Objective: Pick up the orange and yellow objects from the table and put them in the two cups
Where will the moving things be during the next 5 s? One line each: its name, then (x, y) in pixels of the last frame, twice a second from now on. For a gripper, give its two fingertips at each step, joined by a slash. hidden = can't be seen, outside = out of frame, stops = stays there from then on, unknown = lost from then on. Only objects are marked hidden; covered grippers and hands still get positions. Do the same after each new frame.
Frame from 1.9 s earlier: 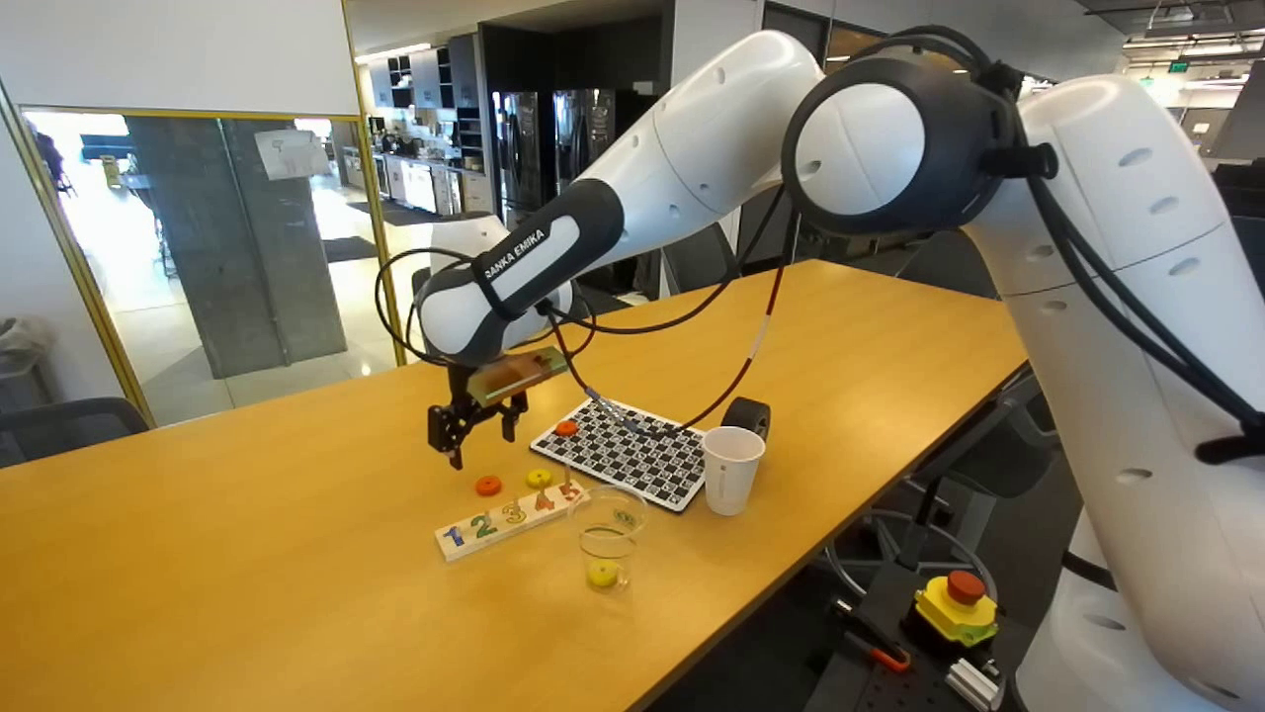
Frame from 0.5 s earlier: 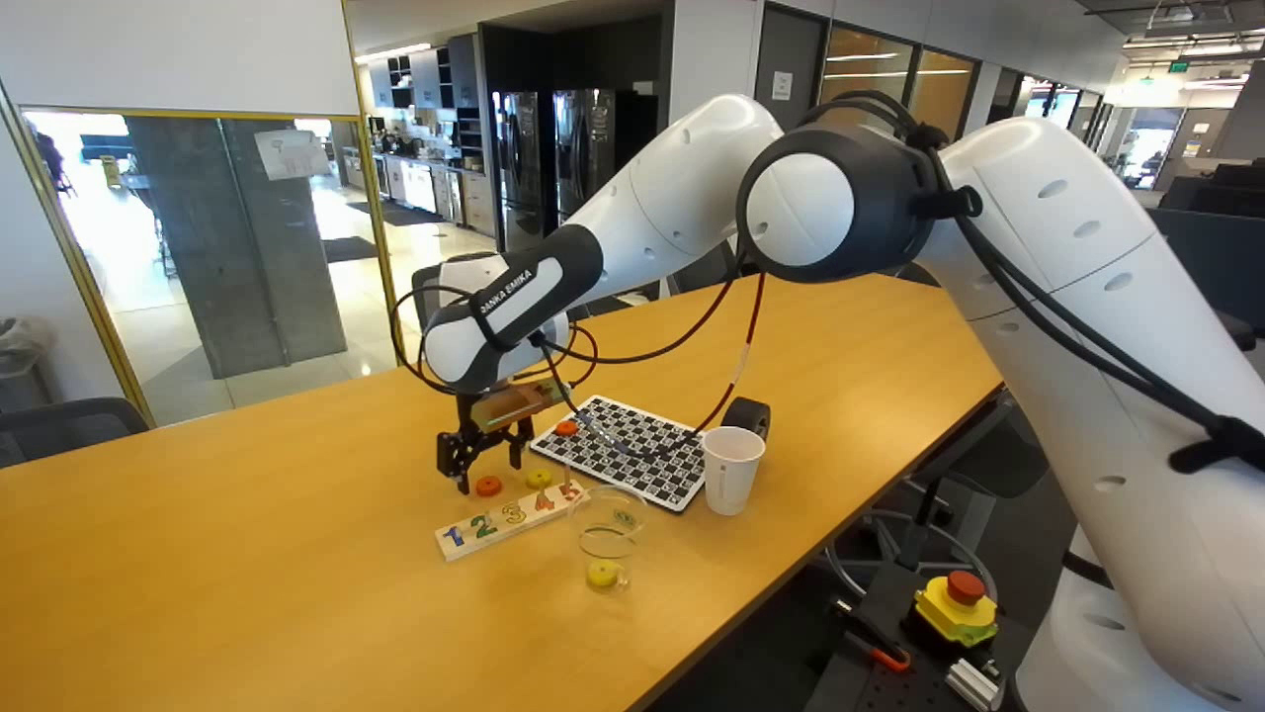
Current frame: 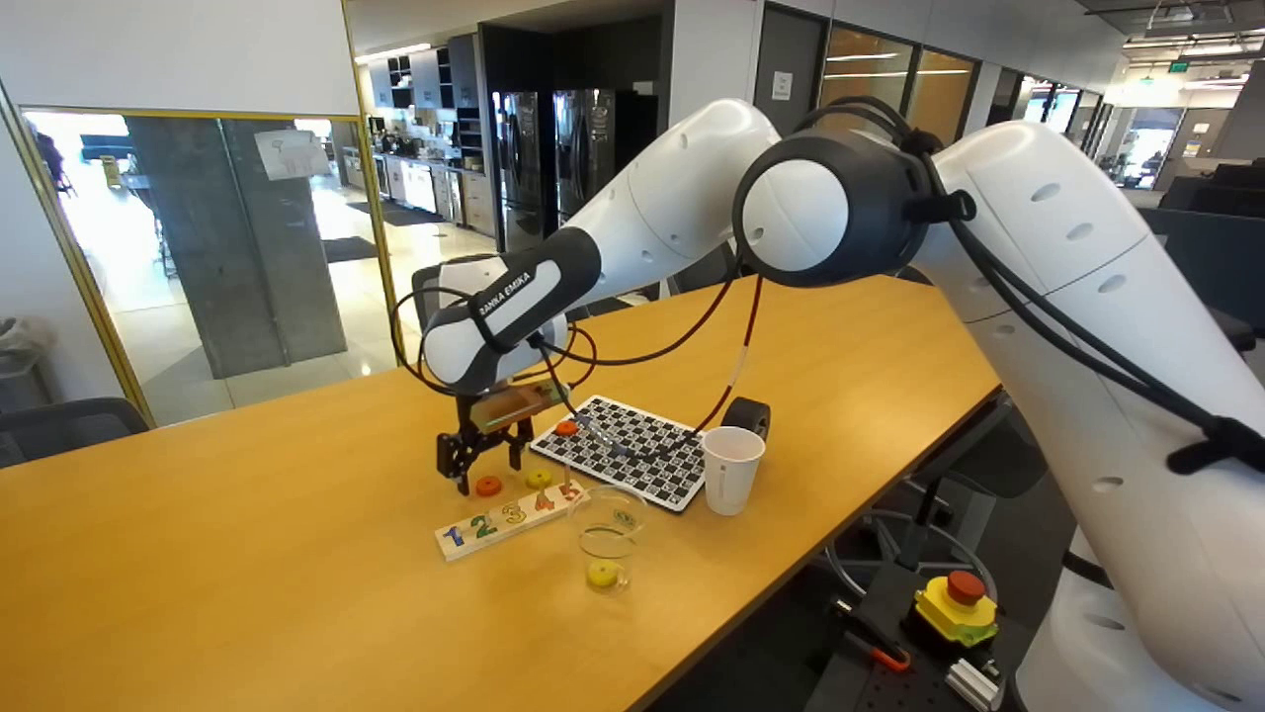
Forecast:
orange ring: (488, 485) (490, 485) (492, 485) (525, 445) (597, 390) (661, 399) (708, 421) (729, 428) hidden hidden hidden
gripper: (515, 468)/(467, 492) (511, 473)/(472, 492) (504, 479)/(483, 490) (535, 443)/(515, 452) (609, 388)/(588, 395) (673, 398)/(652, 405) (719, 418)/(696, 425) (744, 426)/(721, 432) (753, 423)/(707, 432) (694, 403)/(642, 414) (622, 420)/(571, 434)

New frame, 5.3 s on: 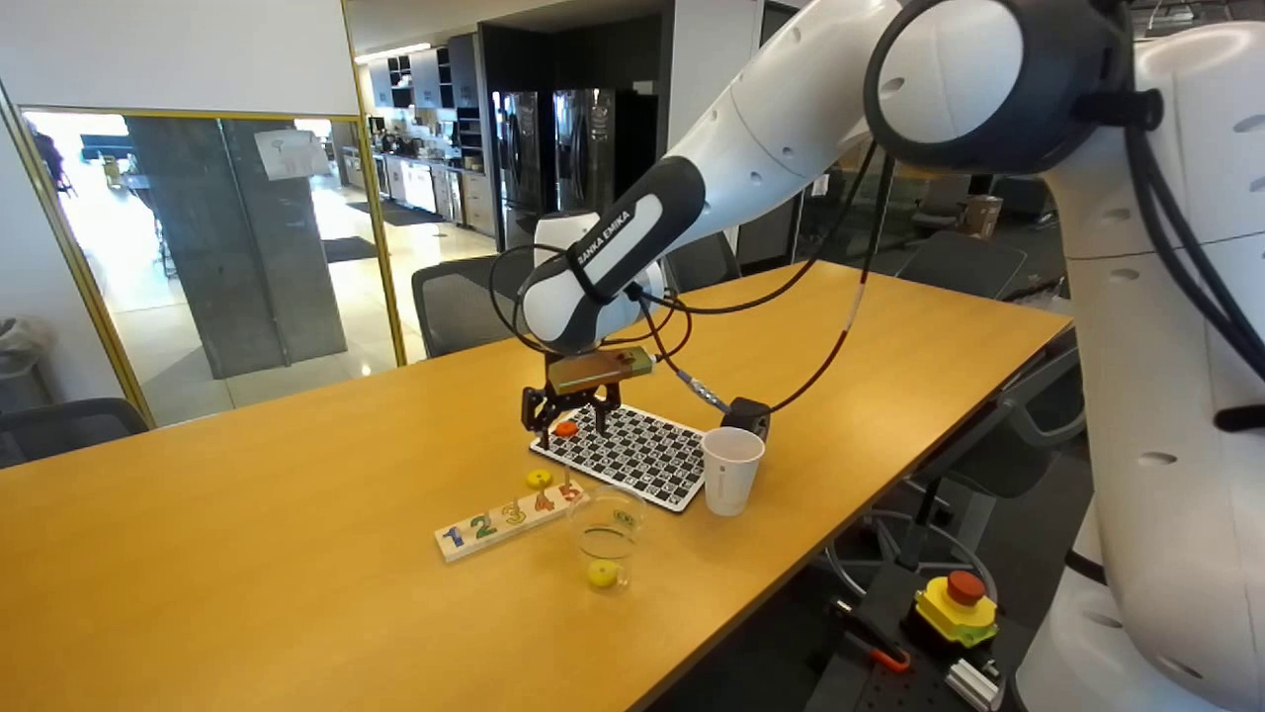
yellow ring: (538, 479) (538, 479) (538, 479) (538, 479) (538, 479) (538, 479) (538, 479) (540, 472) (549, 454) (561, 439) (593, 469)
gripper: (598, 432)/(548, 447) (573, 450)/(523, 467) (564, 461)/(515, 480) (558, 467)/(509, 486) (562, 471)/(513, 490) (563, 470)/(513, 489) (561, 471)/(512, 490) (550, 479)/(524, 489) (551, 469)/(530, 477) (576, 439)/(553, 449) (605, 466)/(581, 481)

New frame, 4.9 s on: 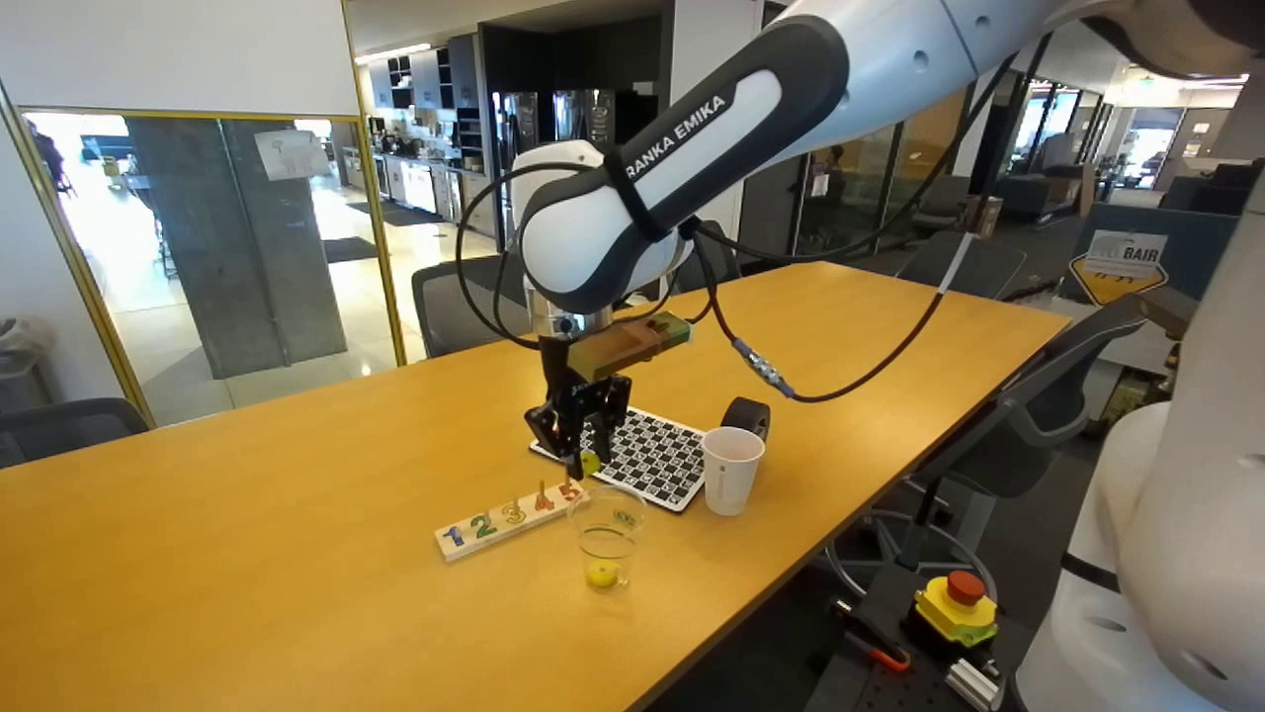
yellow ring: (589, 463) (617, 511) (621, 507) (620, 525) (614, 575) stops
gripper: (602, 460)/(578, 474) (630, 506)/(606, 526) (639, 503)/(614, 521) (636, 495)/(611, 512) (648, 480)/(595, 512) (638, 438)/(584, 464) (624, 397)/(575, 416) (599, 406)/(553, 423) (589, 417)/(543, 431) stops

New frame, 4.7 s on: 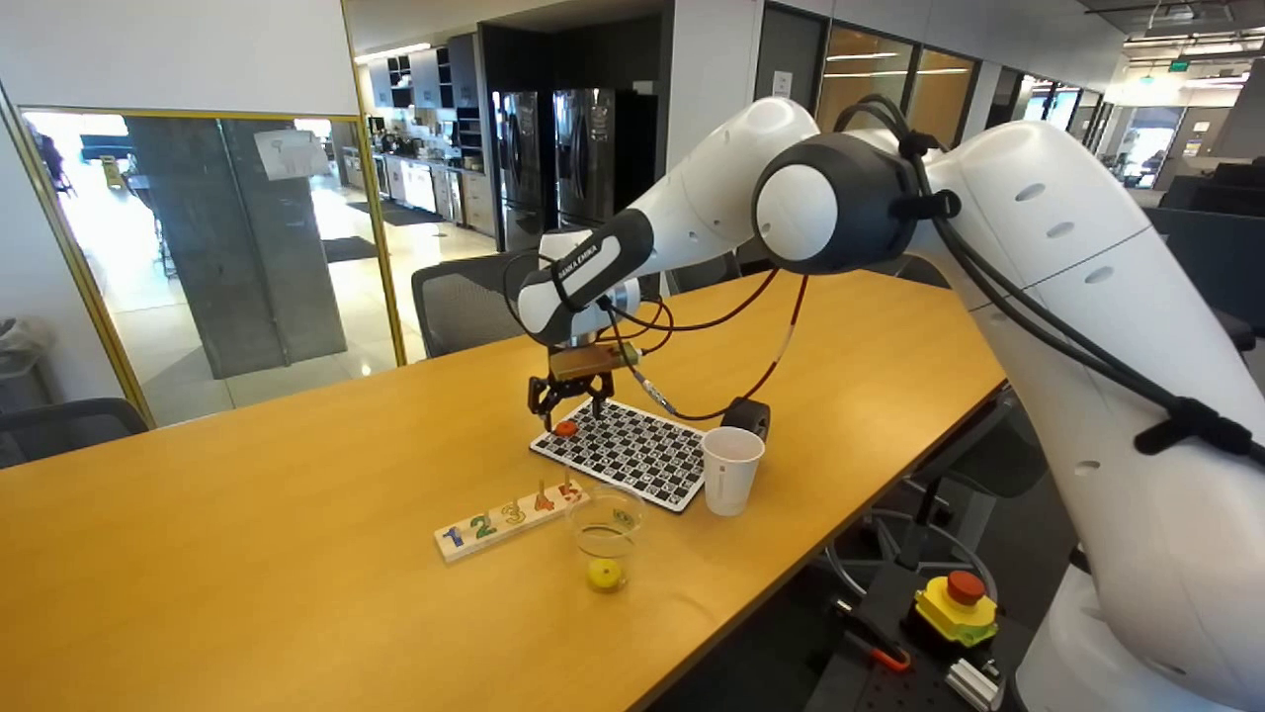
orange ring: (565, 427) (565, 427) (567, 427) (580, 422) (598, 415) (636, 411) (687, 432) (733, 450) stops
gripper: (596, 418)/(552, 430) (594, 418)/(550, 430) (588, 422)/(553, 432) (583, 426)/(564, 432) (602, 418)/(582, 424) (647, 408)/(626, 414) (700, 429)/(677, 436) (745, 446)/(720, 453) (740, 438)/(714, 444) (749, 440)/(723, 445) (756, 443)/(717, 448)

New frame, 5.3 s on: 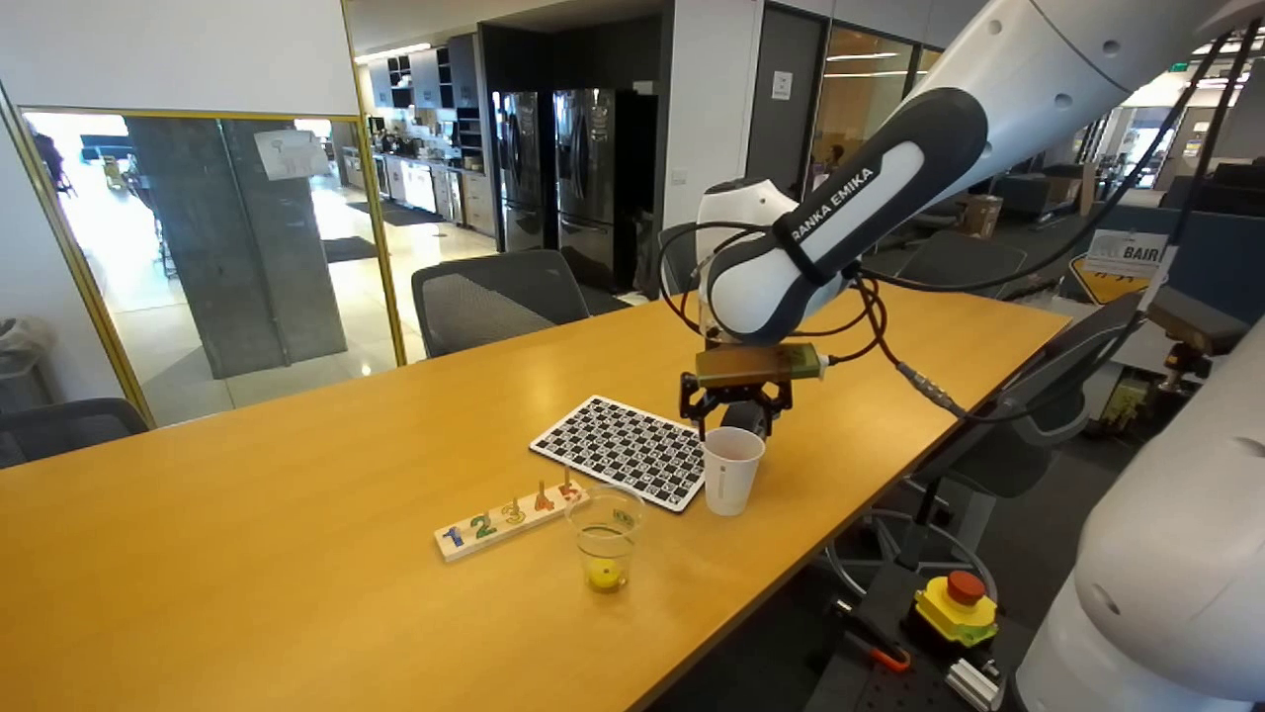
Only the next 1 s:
gripper: (764, 431)/(705, 437) (789, 393)/(730, 409) (837, 353)/(782, 376)

